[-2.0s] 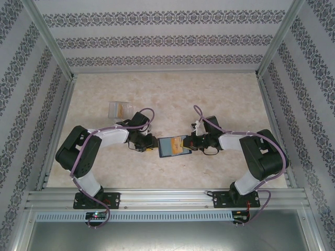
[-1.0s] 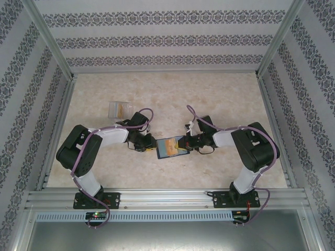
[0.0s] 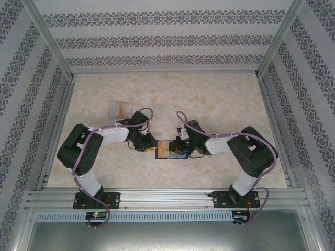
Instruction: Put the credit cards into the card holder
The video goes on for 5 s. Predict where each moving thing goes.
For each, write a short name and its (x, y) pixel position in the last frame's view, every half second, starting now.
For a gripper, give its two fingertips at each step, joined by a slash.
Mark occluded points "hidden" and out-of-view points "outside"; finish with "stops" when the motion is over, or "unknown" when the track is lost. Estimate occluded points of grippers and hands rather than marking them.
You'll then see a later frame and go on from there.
robot's left gripper: (153, 149)/(156, 148) (152, 147)/(157, 146) (142, 133)/(148, 132) (122, 112)/(135, 109) (110, 115)/(123, 113) (107, 112)/(119, 111) (106, 110)/(119, 108) (118, 126)/(129, 121) (140, 147)/(149, 143) (144, 148)/(153, 144) (144, 147)/(153, 144)
robot's right gripper: (168, 149)/(169, 150) (169, 147)/(172, 148) (174, 144)/(177, 145) (186, 136)/(195, 136) (189, 137)/(206, 137) (188, 141)/(205, 144) (178, 151)/(188, 154) (175, 152)/(184, 155) (175, 152)/(182, 154) (172, 150)/(179, 153) (166, 148)/(172, 151)

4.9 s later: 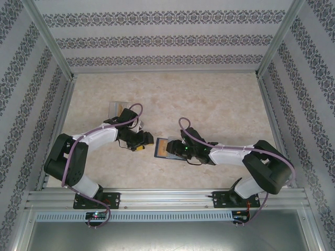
robot's left gripper: (145, 148)/(153, 144) (135, 140)/(144, 135) (123, 122)/(132, 116) (110, 108)/(123, 105) (108, 111)/(121, 109) (104, 111)/(117, 109) (108, 111)/(120, 111) (108, 110)/(119, 110) (111, 112)/(120, 112) (109, 109)/(116, 110) (109, 109)/(118, 110)
robot's right gripper: (167, 148)/(174, 151) (157, 144)/(163, 147) (149, 145)/(155, 147) (164, 132)/(174, 131) (182, 135)/(195, 135) (182, 135)/(196, 135) (184, 137)/(197, 137) (185, 137)/(198, 138) (185, 137)/(198, 138) stops

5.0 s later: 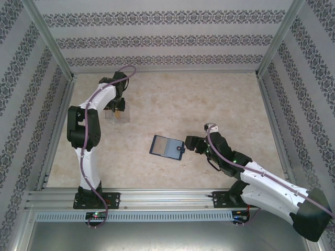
orange credit card: (118, 111) (115, 111) (113, 111) (112, 112) (112, 112) (111, 112) (110, 112) (107, 112) stops
clear plastic card stand with orange cards: (118, 112) (116, 112) (114, 112) (113, 112) (111, 112) (110, 112) (110, 112) (108, 112) stops
robot's left gripper: (109, 109)/(118, 110) (108, 110)/(115, 111) (107, 109)/(111, 110) (106, 109)/(111, 110) (106, 109)/(111, 110) (104, 108)/(111, 110) (103, 109)/(110, 110) (100, 110)/(107, 111) (101, 110)/(104, 110) (104, 109)/(105, 109) (106, 108)/(106, 108)

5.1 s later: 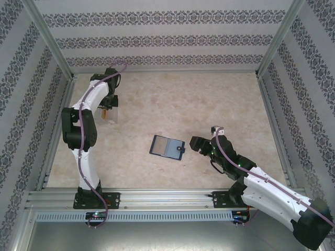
orange credit card: (105, 112) (127, 111) (149, 110) (165, 118) (166, 119) (167, 120) (168, 121) (169, 136) (169, 142) stops
robot's left gripper: (106, 108)/(106, 108) (110, 100)/(111, 100) (145, 109)/(145, 109) (159, 116)/(159, 116) (161, 118)/(161, 118) (161, 119)/(161, 119) (162, 120)/(162, 120) (153, 131)/(159, 127) (148, 142)/(157, 140) (150, 146)/(159, 144) (151, 147)/(156, 145)
robot's right gripper: (193, 139)/(204, 142) (183, 138)/(194, 140) (170, 128)/(178, 133) (170, 121)/(173, 126) (171, 120)/(173, 124) (170, 120)/(172, 124) (171, 122)/(171, 123) (172, 136)/(173, 136) (174, 145)/(174, 145) (172, 145)/(173, 145) (170, 144)/(170, 144)

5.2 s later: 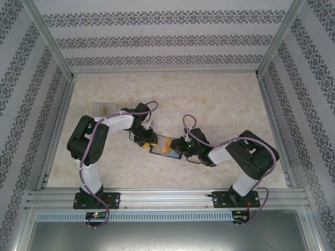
dark blue card holder: (166, 147) (166, 147) (167, 147) (169, 148) (171, 149) (173, 149) (174, 150) (171, 150) stops
orange credit card: (167, 145) (161, 145) (160, 146) (162, 146) (164, 147) (166, 148) (167, 149) (164, 149) stops
robot's right gripper: (169, 145)/(170, 145) (163, 145)/(163, 145) (163, 144)/(164, 145) (165, 144)/(169, 147) (167, 145)/(169, 147) (167, 146)/(172, 149) (170, 148)/(172, 149) (166, 148)/(169, 149) (170, 146)/(174, 147) (180, 148)/(190, 150) (175, 146)/(186, 146)

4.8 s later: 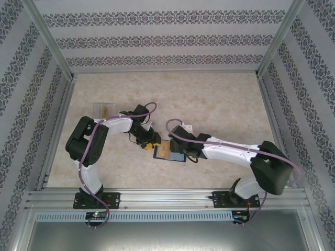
robot's left gripper: (154, 148)/(160, 146) (154, 148)/(160, 146) (154, 148)/(160, 146) (154, 148)/(160, 146) (154, 148)/(160, 146) (155, 148)/(162, 146) (159, 149)/(163, 147) (161, 144)/(167, 142) (164, 145)/(171, 143) (170, 146)/(175, 144) (176, 150)/(183, 149)
robot's right gripper: (175, 145)/(186, 145) (177, 147)/(189, 147) (184, 151)/(195, 151) (186, 149)/(195, 149) (193, 151)/(196, 151) (192, 152)/(193, 152) (185, 151)/(186, 151) (174, 145)/(174, 145) (180, 148)/(180, 148) (184, 146)/(186, 146) (195, 145)/(200, 148)

